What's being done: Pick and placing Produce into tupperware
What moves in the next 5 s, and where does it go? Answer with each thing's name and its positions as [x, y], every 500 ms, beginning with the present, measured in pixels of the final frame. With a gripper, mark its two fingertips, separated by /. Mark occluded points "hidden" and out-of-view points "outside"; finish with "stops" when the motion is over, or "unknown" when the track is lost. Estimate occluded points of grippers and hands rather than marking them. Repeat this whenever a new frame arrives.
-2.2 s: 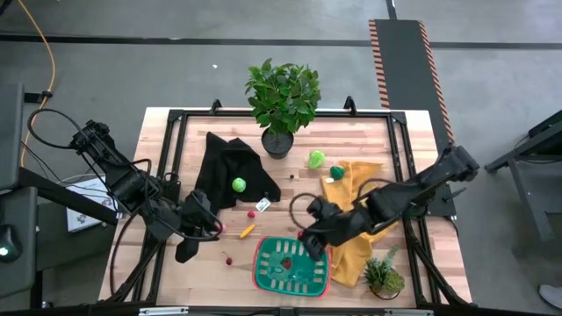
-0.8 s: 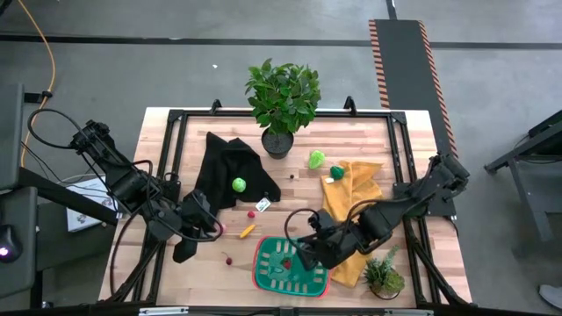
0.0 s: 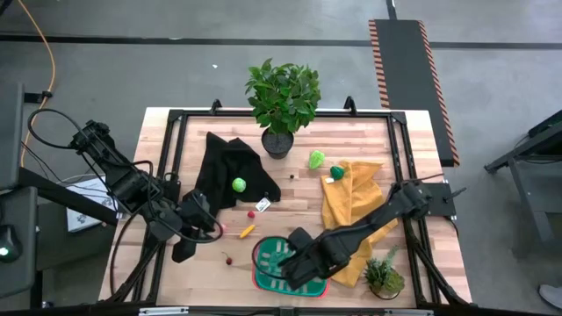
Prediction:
robot's left gripper: [214, 232]/[214, 240] [212, 232]/[211, 240] [212, 232]/[211, 240] [212, 232]/[211, 240] [212, 232]/[211, 240] [212, 232]/[211, 239] [213, 230]/[212, 238] [216, 225]/[216, 233] [222, 214]/[222, 221] [241, 188]/[242, 195] [244, 177]/[246, 183]
robot's right gripper: [301, 263]/[305, 258] [299, 268]/[304, 264] [295, 270]/[300, 267] [291, 270]/[296, 266] [287, 272]/[294, 267] [287, 272]/[295, 265] [299, 239]/[308, 235] [299, 211]/[308, 206] [317, 160]/[326, 155] [353, 138]/[362, 134] [339, 179]/[345, 177]

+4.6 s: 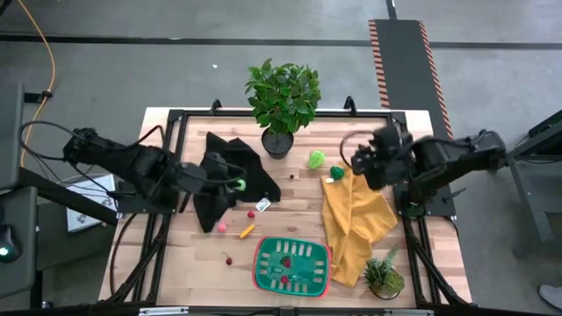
robot's left gripper: [242, 184]/[244, 190] [244, 177]/[246, 183] [244, 177]/[246, 183] [240, 177]/[243, 183] [235, 184]/[237, 190] [235, 189]/[236, 195] [231, 189]/[232, 196] stops
robot's right gripper: [357, 146]/[366, 143] [333, 185]/[339, 183] [313, 191]/[321, 188] [290, 195]/[298, 192] [282, 185]/[290, 184] [287, 191]/[296, 191] [288, 183]/[296, 183] [288, 177]/[296, 177] stops

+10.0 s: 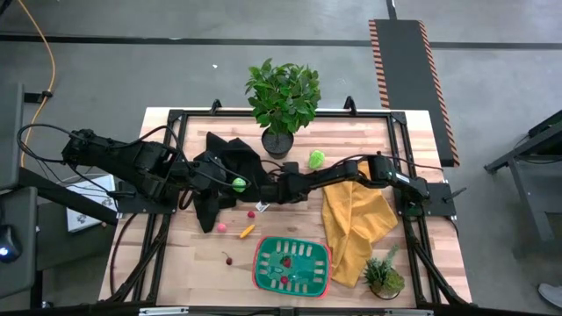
robot's left gripper: [227, 188]/[228, 195] [227, 188]/[228, 195] [222, 192]/[222, 199] [214, 192]/[213, 199] [208, 188]/[206, 195] stops
robot's right gripper: [289, 175]/[291, 175] [287, 173]/[290, 173] [289, 176]/[291, 176] [284, 182]/[287, 182] [283, 197]/[286, 196] [284, 220]/[287, 219] [283, 247]/[285, 245] [291, 269]/[293, 266] [292, 269]/[294, 267] [292, 262]/[294, 259] [293, 264]/[295, 262]

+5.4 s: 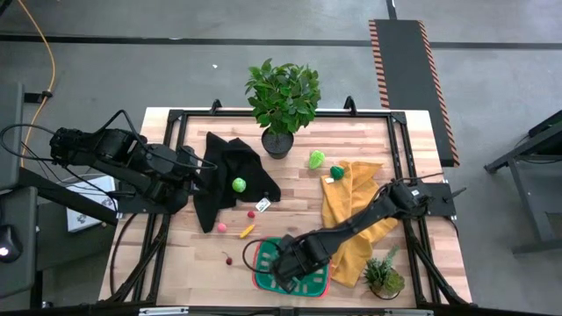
robot's left gripper: [209, 186]/[208, 192] [209, 186]/[208, 192] [208, 186]/[208, 192] [208, 186]/[208, 193] [208, 186]/[207, 193] [207, 186]/[207, 193] [207, 187]/[206, 193] [207, 188]/[205, 195] [207, 188]/[205, 195] [211, 175]/[212, 181] [215, 171]/[217, 176]
robot's right gripper: [297, 270]/[299, 267] [298, 269]/[300, 266] [299, 271]/[301, 268] [296, 273]/[301, 268] [289, 267]/[293, 262] [282, 249]/[287, 245] [283, 231]/[288, 228] [288, 203]/[294, 201] [309, 158]/[315, 156] [360, 161]/[365, 160] [354, 179]/[360, 178]

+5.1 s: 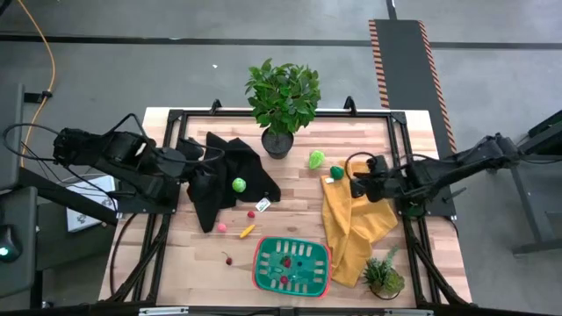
robot's left gripper: [216, 172]/[219, 177] [224, 181]/[227, 187] [224, 184]/[227, 190] [224, 185]/[227, 191] [222, 186]/[225, 191] [222, 186]/[225, 191] [221, 186]/[224, 191] [221, 186]/[224, 191] [221, 185]/[224, 191] [226, 185]/[229, 190] [243, 184]/[245, 189]
robot's right gripper: [351, 181]/[358, 179] [342, 175]/[354, 170] [335, 177]/[349, 170] [332, 176]/[346, 168] [330, 177]/[345, 168] [328, 177]/[341, 169] [330, 176]/[340, 171] [330, 175]/[340, 171] [334, 171]/[343, 167] [336, 169]/[343, 166] [334, 171]/[335, 168]

